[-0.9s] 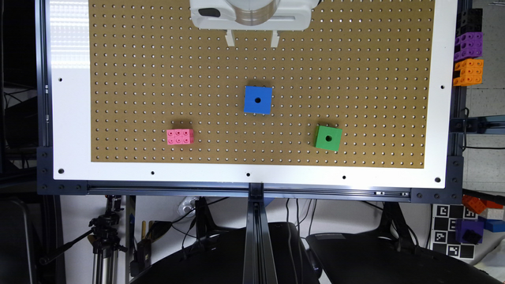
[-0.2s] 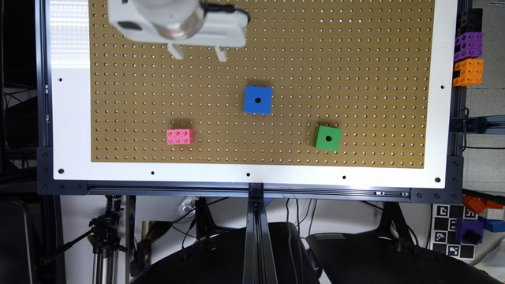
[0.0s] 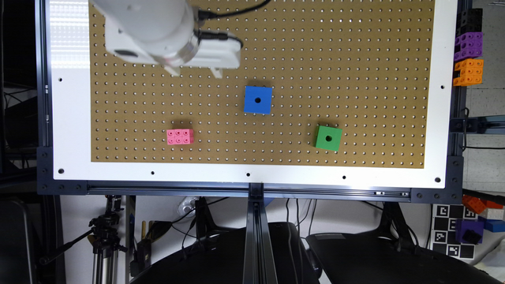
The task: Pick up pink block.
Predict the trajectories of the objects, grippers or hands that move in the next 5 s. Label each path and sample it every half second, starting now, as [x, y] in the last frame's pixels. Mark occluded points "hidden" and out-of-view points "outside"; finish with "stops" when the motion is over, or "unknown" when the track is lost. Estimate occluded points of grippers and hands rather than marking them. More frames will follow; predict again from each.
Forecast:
gripper: [196, 72] [168, 93] [162, 113] [158, 129] [161, 130] [170, 130] [174, 132] [178, 139] [179, 142] [181, 141] [183, 139]

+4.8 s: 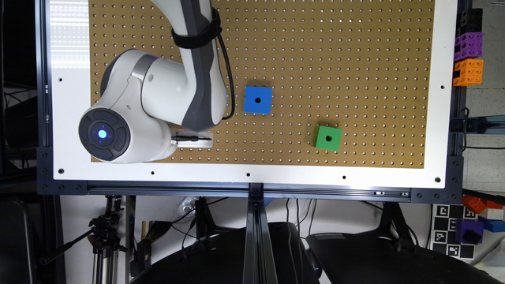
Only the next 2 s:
gripper: [183, 139] [181, 140] [172, 140] [166, 139] [163, 139]

